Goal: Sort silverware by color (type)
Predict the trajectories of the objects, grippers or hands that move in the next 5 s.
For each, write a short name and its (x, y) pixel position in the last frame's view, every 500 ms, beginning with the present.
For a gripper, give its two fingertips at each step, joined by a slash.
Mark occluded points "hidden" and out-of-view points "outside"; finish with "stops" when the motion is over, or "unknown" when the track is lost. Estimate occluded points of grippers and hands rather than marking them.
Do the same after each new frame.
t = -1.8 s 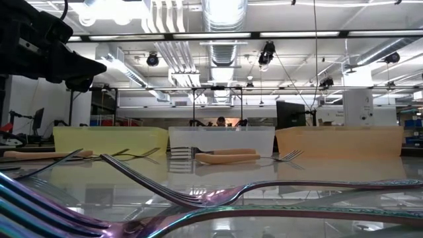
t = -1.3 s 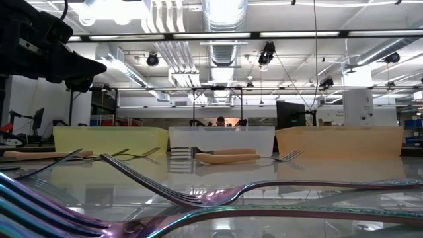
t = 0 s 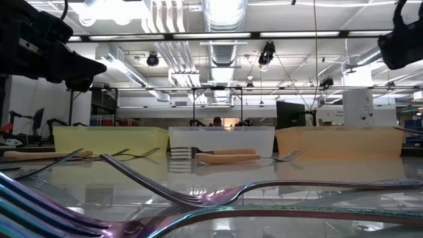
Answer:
iridescent metal fork: (414, 132) (371, 118) (344, 111) (328, 116) (319, 118) hidden hidden hidden hidden hidden hidden
wooden-handled fork: (245, 158) (245, 158) (245, 158) (245, 158) (245, 158) (245, 158) (245, 158) (245, 158) (245, 158) (245, 158) (240, 142)
robot's right gripper: outside (386, 118)/(386, 118) (327, 105)/(327, 105) (314, 103)/(314, 103) (315, 118)/(315, 118) (296, 104)/(298, 106) (275, 107)/(270, 109) (249, 135)/(244, 134) (248, 150)/(243, 149) (250, 165)/(245, 164) (248, 160)/(247, 159)

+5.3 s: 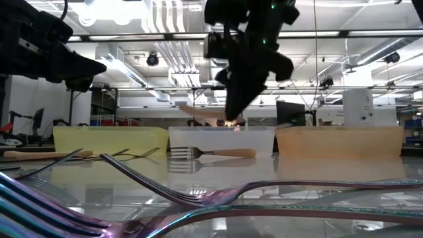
wooden-handled fork: (231, 118) (209, 99) hidden hidden hidden hidden hidden hidden hidden hidden hidden
wooden-handled fork: (214, 153) (214, 153) (214, 153) (214, 153) (214, 153) (215, 153) (217, 153) (218, 145) (213, 105) hidden hidden
robot's right gripper: (230, 121)/(229, 121) (213, 102)/(213, 101) (217, 111)/(218, 111) (214, 109)/(215, 110) (217, 128)/(215, 129) (217, 148)/(215, 148) (220, 159)/(218, 158) (219, 152)/(219, 152) (212, 108)/(212, 108) (225, 118)/(225, 117) (225, 119)/(226, 119)

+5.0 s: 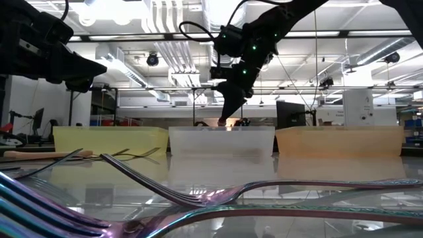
robot's right gripper: (225, 119)/(226, 119) (258, 120)/(258, 120) (287, 91)/(287, 92) (386, 84)/(383, 86) outside outside outside outside outside outside outside

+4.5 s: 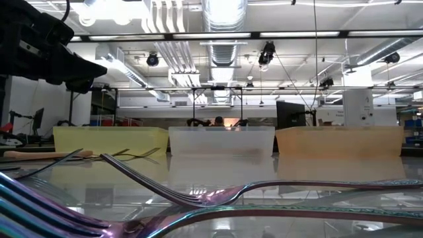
black metal fork: hidden hidden (410, 145) (387, 127) (350, 96) (330, 81) (324, 79) (312, 80) (250, 81) (223, 76) (213, 74)
robot's left gripper: (104, 71)/(104, 71) (104, 71)/(104, 71) (104, 71)/(104, 71) (104, 71)/(104, 71) (105, 70)/(105, 70) (101, 3)/(101, 3) outside outside (122, 20)/(122, 20) (139, 23)/(139, 23) (167, 44)/(170, 39)
robot's right gripper: outside outside outside (396, 124)/(396, 124) (326, 86)/(326, 86) (304, 68)/(304, 68) (301, 67)/(301, 67) (298, 68)/(298, 68) (241, 77)/(241, 77) (202, 63)/(202, 63) (210, 72)/(211, 72)

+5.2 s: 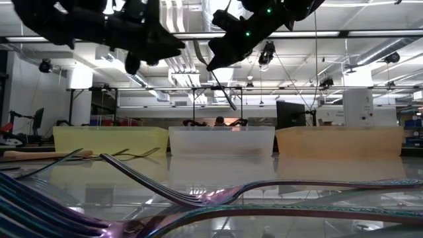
black metal fork: (213, 75) (214, 79) (207, 69) (203, 69) (203, 68) (203, 69) (203, 68) (203, 68) (202, 66) (200, 67) (188, 73)
robot's left gripper: (183, 52)/(186, 47) (188, 51)/(194, 48) (180, 55)/(187, 53) (186, 43)/(193, 41) (187, 41)/(193, 39) (183, 41)/(189, 40) (189, 36)/(194, 35) (188, 36)/(192, 35) (189, 32)/(190, 32) (190, 32)/(190, 32) (177, 37)/(177, 37)
robot's right gripper: (209, 70)/(209, 70) (209, 74)/(209, 74) (202, 62)/(202, 62) (197, 58)/(197, 58) (196, 57)/(196, 57) (199, 58)/(199, 58) (198, 57)/(198, 57) (197, 56)/(197, 56) (197, 56)/(197, 56) (197, 56)/(197, 56) (198, 60)/(201, 58)

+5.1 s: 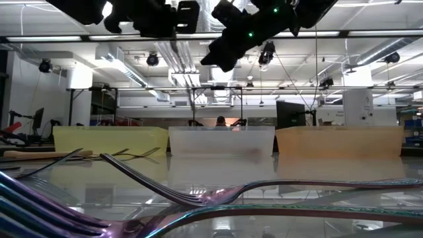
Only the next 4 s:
black metal fork: (185, 74) (160, 77) (150, 75) (163, 91) (173, 102) (164, 85) (127, 113) hidden hidden
yellow plastic bin: (110, 141) (110, 141) (110, 141) (110, 141) (109, 141) (100, 141) stops
robot's left gripper: (171, 37)/(171, 37) (164, 42)/(164, 42) (157, 45)/(157, 45) (152, 62)/(152, 62) (179, 74)/(179, 74) (172, 57)/(172, 57) (137, 96)/(137, 96) (127, 115)/(127, 115) (130, 119)/(132, 120)
robot's right gripper: (202, 63)/(205, 60) (216, 80)/(220, 77) (218, 85)/(221, 83) (219, 86)/(223, 84) (221, 89)/(225, 87) (222, 90)/(226, 88) (222, 90)/(226, 88) stops

